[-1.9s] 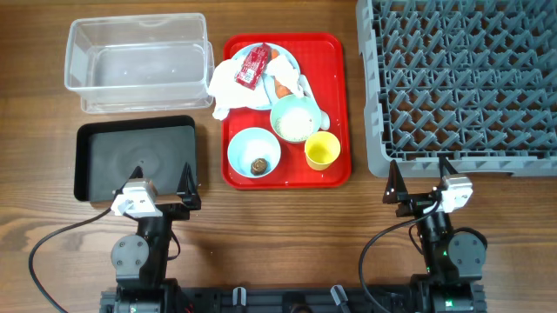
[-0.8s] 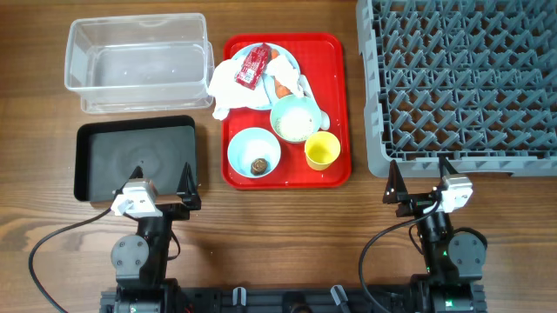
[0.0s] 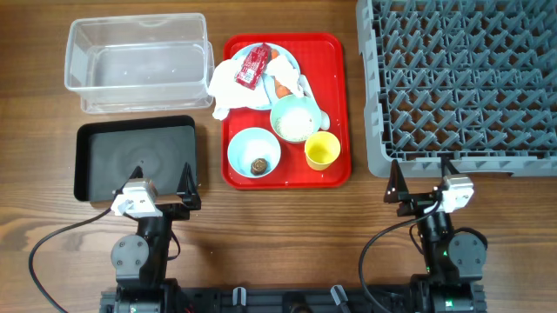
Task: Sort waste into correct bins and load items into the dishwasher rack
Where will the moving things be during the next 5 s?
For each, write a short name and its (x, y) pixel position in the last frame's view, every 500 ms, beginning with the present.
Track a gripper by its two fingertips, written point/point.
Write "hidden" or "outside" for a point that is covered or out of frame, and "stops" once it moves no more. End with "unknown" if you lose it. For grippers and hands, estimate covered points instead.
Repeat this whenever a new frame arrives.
robot's left gripper: (142, 167)/(186, 164) (142, 160)/(188, 161) (117, 107)/(173, 107) (158, 97)/(202, 92) (207, 18)/(251, 12) (235, 54)/(273, 51) (239, 79)/(272, 76) (254, 79)/(255, 79) (255, 62)/(255, 62) (247, 83)/(261, 80) (253, 78)/(253, 78)
robot's right gripper: (396, 159)/(442, 157) (418, 150)/(472, 147) (418, 94)/(488, 71) (371, 39)/(417, 13) (364, 47)/(406, 25) (362, 64)/(401, 45) (362, 67)/(401, 49) stops

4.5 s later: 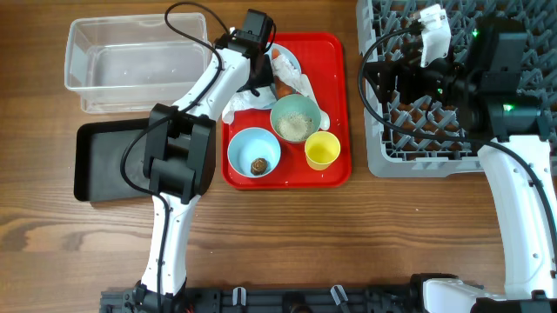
small crumpled white tissue: (289, 75) (288, 75) (288, 75) (287, 75) (287, 75) (286, 75) (279, 69) (258, 46) (184, 50) (145, 52) (145, 52)
robot's left gripper: (247, 83)/(261, 80) (253, 78)/(253, 78) (235, 37)/(235, 37) (140, 63)/(177, 46) (223, 41)/(266, 40) (250, 64)/(283, 59) (266, 65)/(267, 65) (248, 13)/(248, 13) (124, 38)/(160, 14) (237, 78)/(271, 71) (247, 78)/(259, 72)

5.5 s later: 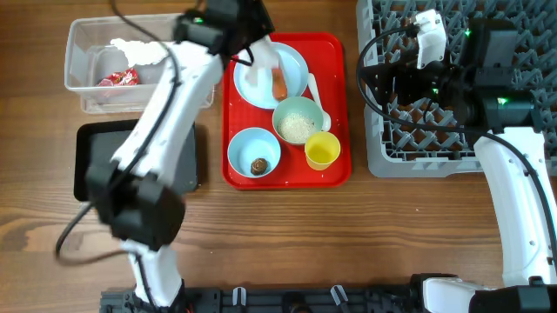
large white napkin: (259, 59) (128, 63) (117, 67) stops
orange carrot: (277, 76) (277, 76) (277, 76) (277, 76) (278, 78) (219, 118) (160, 157) (149, 163) stops
robot's left gripper: (257, 26)/(257, 26) (126, 41)/(159, 23) (241, 49)/(283, 48) (264, 83)/(294, 77) (275, 83)/(283, 81) (186, 82)/(196, 79) (141, 160)/(149, 154) (142, 177)/(160, 149) (192, 85)/(233, 77) (274, 140)/(290, 147) (270, 164)/(279, 167)

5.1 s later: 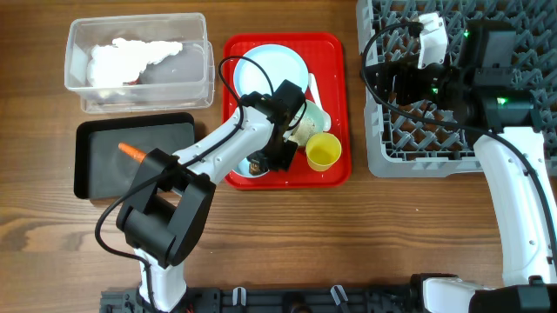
light blue bowl: (252, 152) (212, 150) (126, 140) (103, 138) (105, 129) (165, 139) (225, 149) (257, 154) stops
small brown food scrap: (257, 166) (218, 161) (128, 150) hidden (101, 159) stops
robot's left gripper: (273, 166)/(276, 167) (262, 132)/(262, 132) (140, 121)/(140, 121) (100, 130)/(100, 130) (95, 123)/(95, 123) (207, 106)/(207, 106) (268, 153)/(280, 158) (260, 69)/(287, 79) (291, 114)/(314, 127) (300, 140)/(313, 143) (313, 140)/(314, 140)
robot's right gripper: (361, 72)/(399, 63) (361, 70)/(400, 61) (361, 70)/(400, 60) (361, 70)/(400, 60) (361, 71)/(400, 61) (361, 71)/(399, 62) (362, 75)/(400, 67) (362, 76)/(400, 68) (382, 67)/(422, 67) stops

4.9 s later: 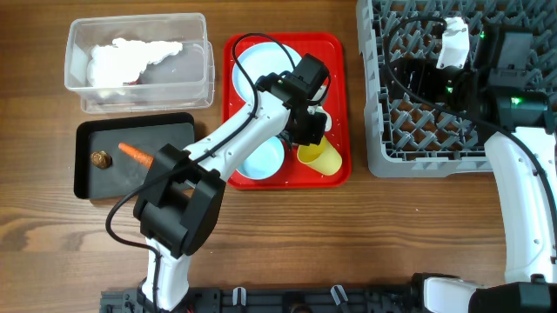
yellow cup: (319, 156) (305, 163) (296, 168) (300, 168) (321, 169) (302, 103) (300, 79) (309, 80) (315, 75) (317, 70) (319, 70)
robot's left gripper: (311, 139)/(311, 139) (321, 140)/(328, 142) (262, 134)/(290, 134) (285, 158)/(302, 160) (332, 171)/(332, 171) (307, 114)/(307, 114) (281, 77)/(281, 77) (301, 87)/(301, 87) (304, 77)/(304, 77) stops
robot's right gripper: (382, 70)/(421, 71) (382, 70)/(422, 71) (382, 71)/(422, 72) (382, 73)/(422, 74) (382, 73)/(422, 74) (386, 54)/(421, 48) (343, 83)/(342, 57) (309, 81)/(312, 63) (309, 83)/(312, 63) (329, 77)/(329, 57) (325, 81)/(325, 66)

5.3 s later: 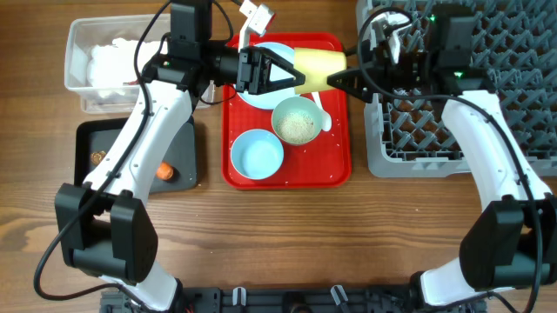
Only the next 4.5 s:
yellow cup: (319, 70) (390, 47) (440, 123) (426, 129) (412, 135) (398, 142) stops
green bowl of rice: (297, 121) (297, 121) (297, 121) (297, 121) (297, 121) (297, 121) (297, 121) (297, 121) (296, 118) (250, 113)
robot's left gripper: (304, 77)/(303, 80) (302, 75)/(304, 77) (258, 91)/(269, 90) (253, 95)/(264, 94) (249, 95)/(268, 94) (275, 107)/(293, 110) (315, 124)/(326, 131) (311, 131)/(319, 136) (315, 126)/(316, 126) (312, 108)/(312, 108)
robot's right gripper: (329, 78)/(329, 63) (397, 53)/(403, 53) (439, 117)/(465, 128) (406, 131)/(434, 137) (389, 68)/(430, 78) (383, 61)/(422, 71) (381, 63)/(421, 73) (381, 67)/(421, 76) stops

